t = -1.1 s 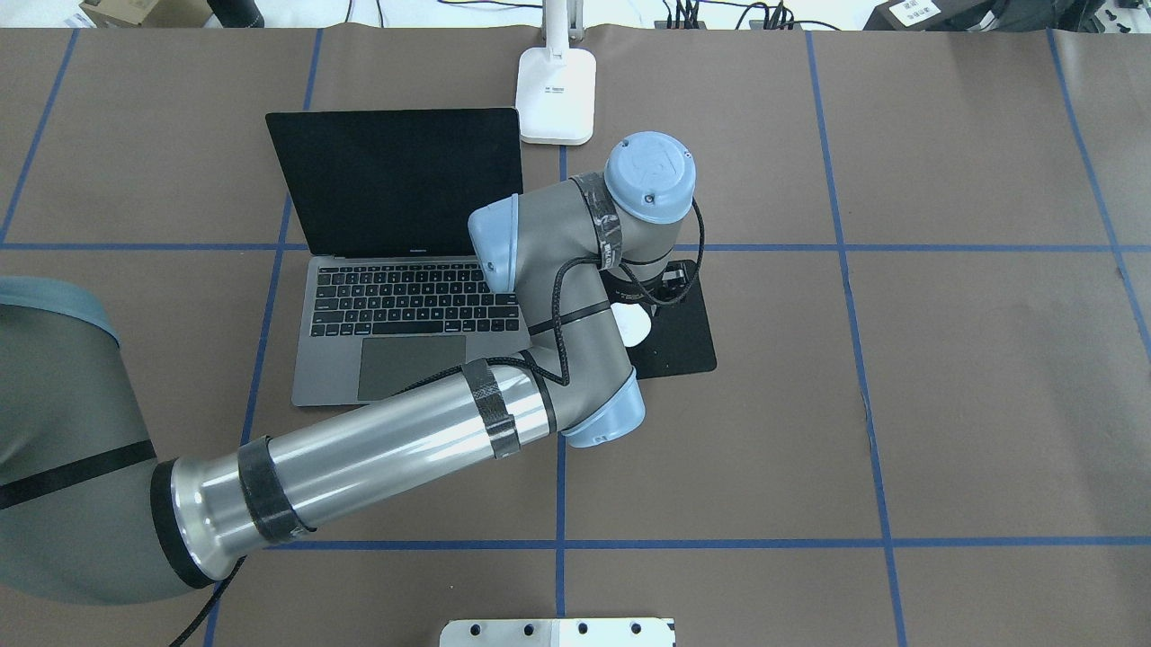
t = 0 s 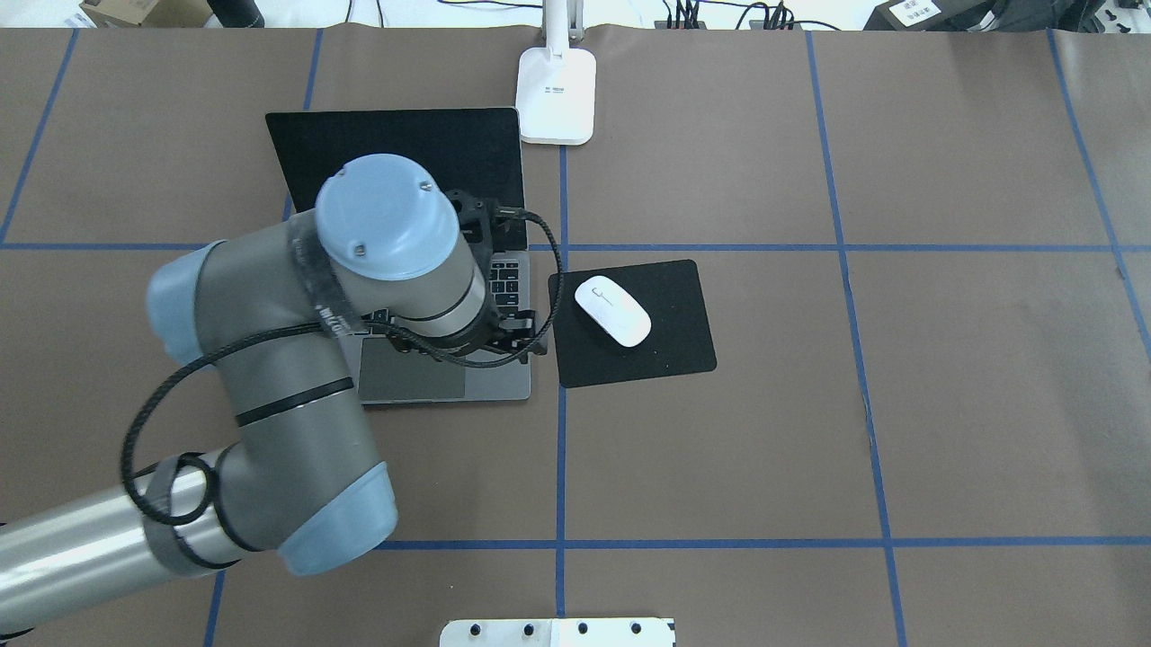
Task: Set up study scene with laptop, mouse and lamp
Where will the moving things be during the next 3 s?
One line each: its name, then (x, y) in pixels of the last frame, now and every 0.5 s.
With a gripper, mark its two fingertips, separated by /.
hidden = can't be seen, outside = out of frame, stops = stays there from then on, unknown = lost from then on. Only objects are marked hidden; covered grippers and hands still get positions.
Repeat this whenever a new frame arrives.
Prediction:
robot's left gripper: (446, 347)/(523, 349) (231, 293)/(311, 304) outside/(82, 239) outside outside outside outside

